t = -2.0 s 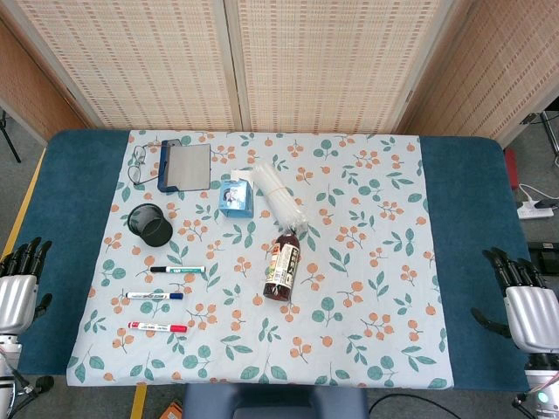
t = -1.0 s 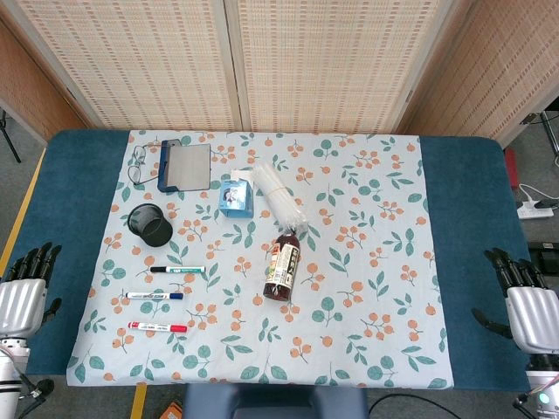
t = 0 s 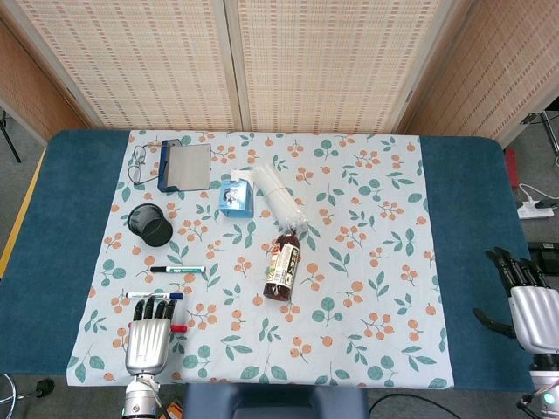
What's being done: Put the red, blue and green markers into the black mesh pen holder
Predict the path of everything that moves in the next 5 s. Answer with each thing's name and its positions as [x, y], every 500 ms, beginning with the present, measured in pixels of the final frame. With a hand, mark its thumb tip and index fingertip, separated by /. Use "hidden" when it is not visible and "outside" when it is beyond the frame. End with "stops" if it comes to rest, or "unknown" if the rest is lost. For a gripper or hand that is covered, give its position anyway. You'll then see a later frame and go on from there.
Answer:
red marker: [157, 327] [157, 327] [160, 328] [158, 335] [155, 334] [136, 326] [124, 262] [138, 227] [157, 218] [152, 214] [155, 223]
left hand: [168, 330]/[174, 300] [174, 334]/[178, 311] [182, 333]/[188, 312] [179, 338]/[183, 313] [177, 337]/[177, 312] [155, 330]/[158, 312] [143, 265]/[142, 250] [151, 227]/[149, 214] [169, 219]/[167, 204] [161, 212]/[158, 197] [155, 219]/[157, 180]
right hand: [474, 310]/[486, 252] [475, 310]/[488, 252] [478, 309]/[492, 251] [479, 309]/[491, 253] [480, 308]/[492, 254] [481, 308]/[493, 254] [486, 306]/[500, 253] [488, 306]/[503, 252] stops

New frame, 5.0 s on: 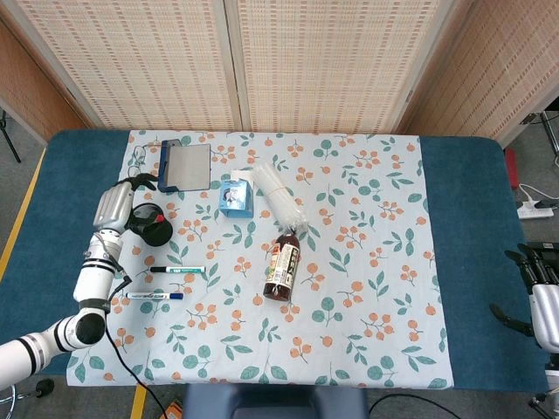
blue marker: [155, 296] [155, 296] [155, 296] [155, 296] [155, 296] [155, 296] [154, 298] [150, 299] [147, 282] [155, 237] [153, 210]
left hand: [155, 219]/[157, 180] [154, 236]/[161, 205] [175, 307]/[186, 279] [191, 300]/[199, 273] [173, 299]/[178, 271] [173, 299]/[176, 277] [170, 300]/[171, 279] [166, 300]/[167, 277] [162, 285]/[164, 262] [167, 239]/[166, 220] [162, 210]/[161, 195]
right hand: [491, 306]/[506, 252] [490, 306]/[504, 253] [487, 306]/[499, 260] [487, 306]/[498, 261] [486, 306]/[496, 262] [489, 306]/[500, 262] [490, 306]/[500, 261] [487, 306]/[497, 261] [486, 306]/[496, 262] [489, 305]/[500, 260] [491, 304]/[503, 260]

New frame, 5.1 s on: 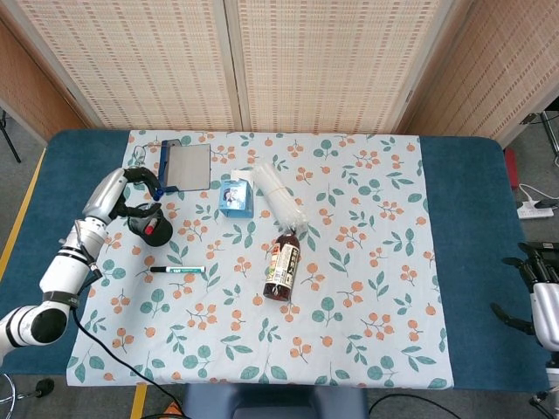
left hand: [160, 205]/[159, 191] [160, 205]/[158, 192] [158, 209]/[160, 186] [153, 220]/[158, 186] [142, 255]/[144, 226] [167, 285]/[174, 258] [184, 279]/[191, 256] [196, 275]/[202, 254] [204, 273]/[210, 252] [203, 272]/[205, 247] [201, 272]/[203, 249]

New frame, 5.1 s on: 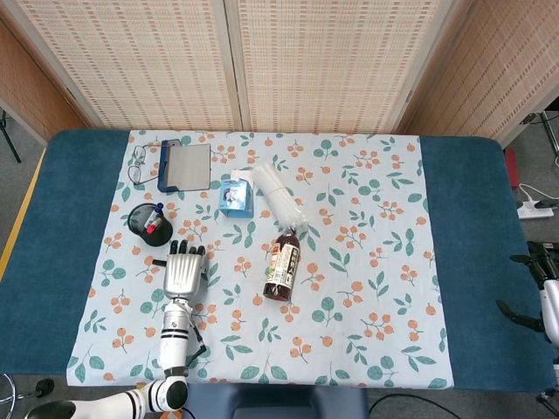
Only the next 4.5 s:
green marker: [179, 266] [178, 269] [176, 265] [154, 241] [136, 207] [140, 199] [148, 208] [152, 218] stops
left hand: [201, 272]/[203, 249] [197, 271]/[200, 248] [193, 268]/[197, 246] [168, 249]/[173, 223] [147, 212]/[147, 189] [148, 198]/[145, 179] [154, 206]/[152, 182] [157, 216]/[159, 182] [140, 243]/[146, 198] [87, 285]/[92, 238]
right hand: [498, 302]/[511, 258] [500, 301]/[513, 257] [499, 301]/[513, 257] [499, 301]/[514, 257] [500, 301]/[515, 256] [499, 300]/[513, 256] [498, 300]/[512, 256] [497, 300]/[511, 256] [493, 301]/[507, 255] [487, 304]/[500, 256]

